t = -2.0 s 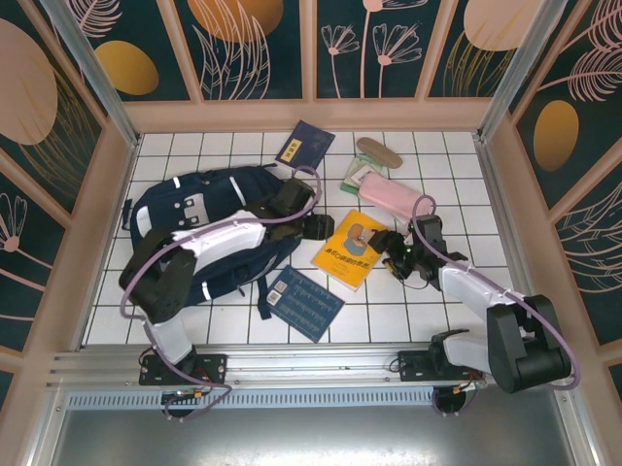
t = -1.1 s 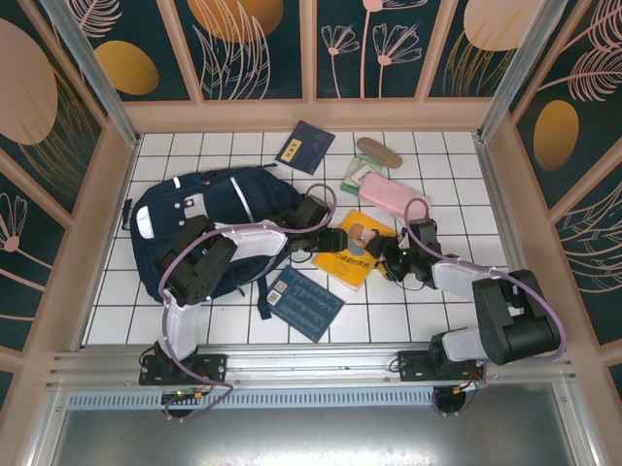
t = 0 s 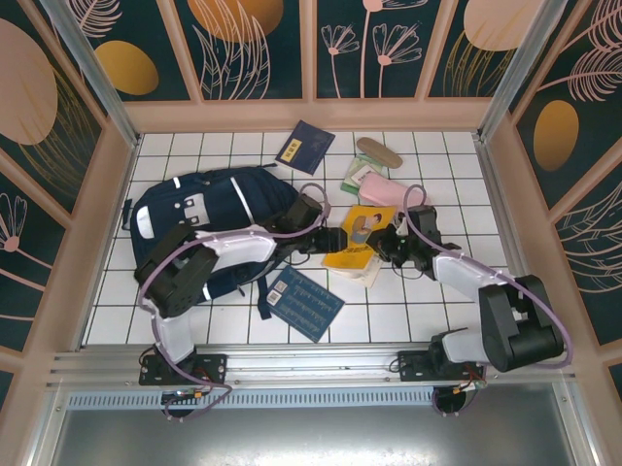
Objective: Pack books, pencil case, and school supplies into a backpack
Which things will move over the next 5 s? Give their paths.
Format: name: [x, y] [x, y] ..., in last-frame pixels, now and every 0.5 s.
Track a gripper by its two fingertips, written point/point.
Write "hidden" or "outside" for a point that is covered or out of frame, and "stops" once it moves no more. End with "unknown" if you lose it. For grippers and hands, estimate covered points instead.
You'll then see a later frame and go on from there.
yellow book: [359, 241] [355, 218] [359, 208] [356, 194] [333, 196] [337, 225] [333, 248] [329, 258] [336, 246] [368, 210] [365, 222]
robot's left gripper: [330, 243]/[347, 241] [323, 229]/[338, 225] [340, 219]/[344, 215] [337, 205]/[339, 205] [311, 205]/[315, 208] [312, 229]/[314, 234] [299, 250]/[300, 257] [297, 255]/[298, 262] [295, 229]/[302, 252] [254, 191]/[277, 189] [247, 215]/[263, 202]
robot's right gripper: [366, 242]/[368, 245] [363, 224]/[365, 226] [367, 211]/[368, 213] [368, 208]/[378, 216] [379, 208]/[402, 202] [359, 233]/[378, 210] [363, 245]/[384, 215] [351, 258]/[361, 231] [353, 252]/[355, 247] [391, 206]/[395, 206] [382, 217]/[386, 218]

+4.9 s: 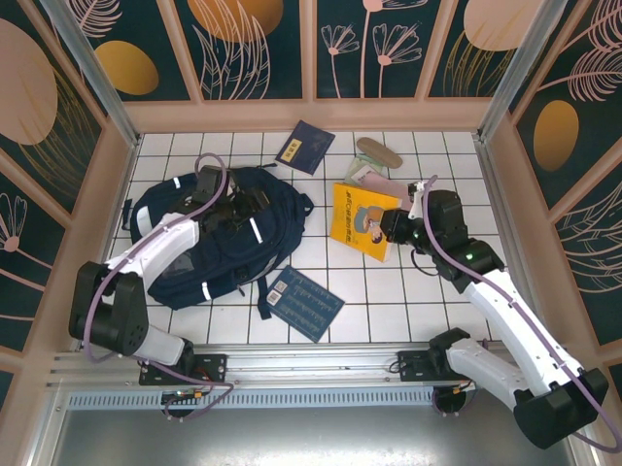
yellow book: [365, 221] [362, 224] [359, 222] [366, 215] [359, 200] [328, 214] [289, 210] hidden hidden hidden hidden
navy backpack: [218, 234] [218, 233] [223, 231] [235, 227] [255, 219] [255, 219] [259, 218] [256, 218] [257, 217] [250, 220] [243, 223]
robot's left gripper: [249, 214]/[265, 202] [248, 213]/[263, 201] [264, 198]/[264, 198] [263, 190]/[264, 190] [257, 179]/[258, 179] [253, 176]/[253, 175] [256, 172]/[256, 171] [253, 170]/[253, 170] [240, 167]/[240, 167] [224, 184]/[232, 178] [270, 263]/[278, 261]
robot's right gripper: [382, 217]/[386, 217] [380, 220]/[384, 220] [378, 217]/[382, 217] [384, 216]/[387, 217] [382, 199]/[385, 200] [352, 207]/[354, 209] [303, 207]/[306, 209] [256, 211]/[268, 218] [271, 186]/[296, 193] [322, 221]/[347, 223] [320, 275]/[341, 275]

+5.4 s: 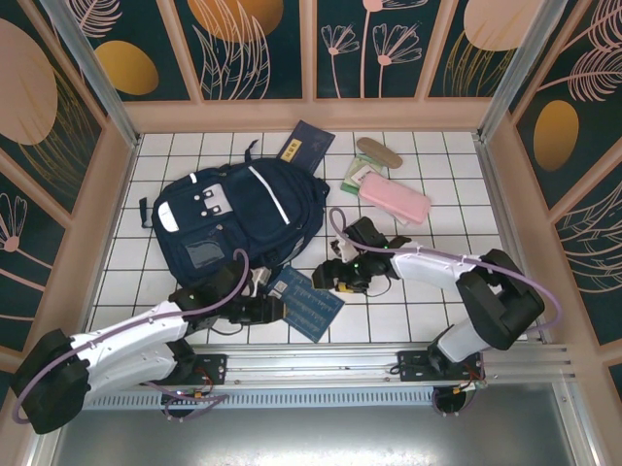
blue book with barcode: [302, 304] [302, 299] [302, 295] [303, 291] [316, 279] [328, 259] [331, 242] [321, 227] [317, 240] [319, 264] [320, 267]
robot's left gripper: [277, 314]/[286, 312] [278, 321]/[288, 317] [291, 316]/[302, 312] [293, 314]/[302, 312] [292, 304]/[303, 301] [302, 285]/[315, 274] [325, 250]/[327, 247] [318, 217]/[321, 218] [299, 242]/[301, 246] [296, 265]/[296, 269] [298, 266]/[297, 271]
robot's right gripper: [314, 288]/[334, 289] [309, 294]/[327, 295] [312, 285]/[325, 287] [318, 284]/[319, 285] [336, 279]/[336, 279] [348, 255]/[348, 255] [351, 250]/[351, 251] [361, 222]/[376, 225] [359, 255]/[373, 228] [342, 277]/[349, 241] [322, 279]/[323, 259]

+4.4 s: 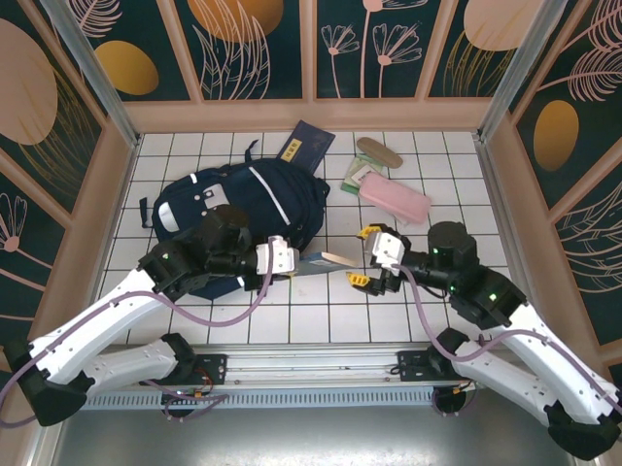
blue book with barcode: [319, 264] [319, 266] [332, 255] [353, 235] [372, 219] [383, 218] [395, 217] [399, 218] [375, 226] [353, 234] hidden
navy backpack: [238, 225] [238, 225] [238, 225] [238, 225] [239, 225] [244, 225] [248, 225] [255, 227] [272, 234] [276, 234] [277, 233]
robot's left gripper: [296, 263]/[296, 268] [297, 266]/[297, 271] [297, 241]/[302, 267] [268, 197]/[289, 195] [262, 199]/[276, 184] [274, 190]/[284, 178] [283, 182]/[283, 182] [293, 194]/[293, 194] [276, 200]/[276, 200] [279, 191]/[279, 190] [280, 189]/[280, 189]
robot's right gripper: [347, 274]/[355, 239] [324, 280]/[326, 255] [330, 256]/[331, 252] [383, 217]/[386, 217] [377, 220]/[379, 220] [382, 220]/[385, 220] [386, 218]/[389, 218] [408, 218]/[411, 219] [386, 226]/[388, 226] [364, 244]/[365, 246] [329, 223]/[330, 224]

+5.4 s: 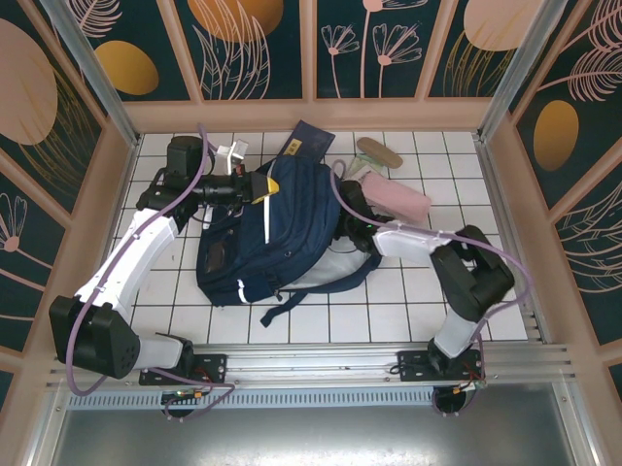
navy backpack: [277, 232] [276, 230] [275, 228] [273, 235] [272, 242] stops
robot's left gripper: [278, 187]/[278, 187] [273, 185]/[273, 184] [268, 181]/[269, 180] [279, 207]/[282, 205] [256, 163]/[281, 153] [268, 131]/[290, 120] [278, 144]/[295, 132] [295, 151]/[308, 139] [305, 147]/[314, 136] [310, 145]/[319, 134] [306, 152]/[308, 150]
robot's right gripper: [290, 225]/[292, 227] [268, 218]/[282, 227] [297, 211]/[315, 220] [358, 199]/[381, 208] [371, 181]/[396, 189] [335, 150]/[353, 158] [317, 138]/[331, 147] [320, 143]/[334, 154] stops

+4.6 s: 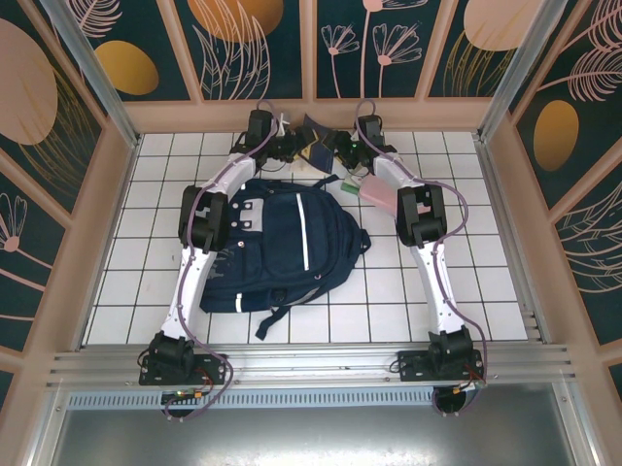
navy book with yellow label: [315, 146] [310, 143] [306, 140] [304, 140] [305, 140] [309, 131] [293, 115] [284, 130] [284, 135] [283, 130] [281, 127]
robot's left gripper: [308, 147]/[319, 137] [305, 152]/[306, 152] [303, 134]/[304, 134] [305, 133]/[305, 133] [294, 141]/[303, 126] [260, 154]/[269, 130] [269, 160]/[271, 136] [265, 169]/[262, 147] [265, 158]/[262, 147] [268, 151]/[268, 150] [259, 150]/[261, 149]
robot's right gripper: [324, 144]/[334, 154] [324, 144]/[334, 154] [323, 145]/[334, 158] [315, 153]/[317, 161] [320, 158]/[321, 159] [326, 138]/[326, 140] [307, 138]/[307, 139] [298, 159]/[299, 160] [294, 169]/[295, 170] [297, 169]/[300, 172] [328, 169]/[349, 173]

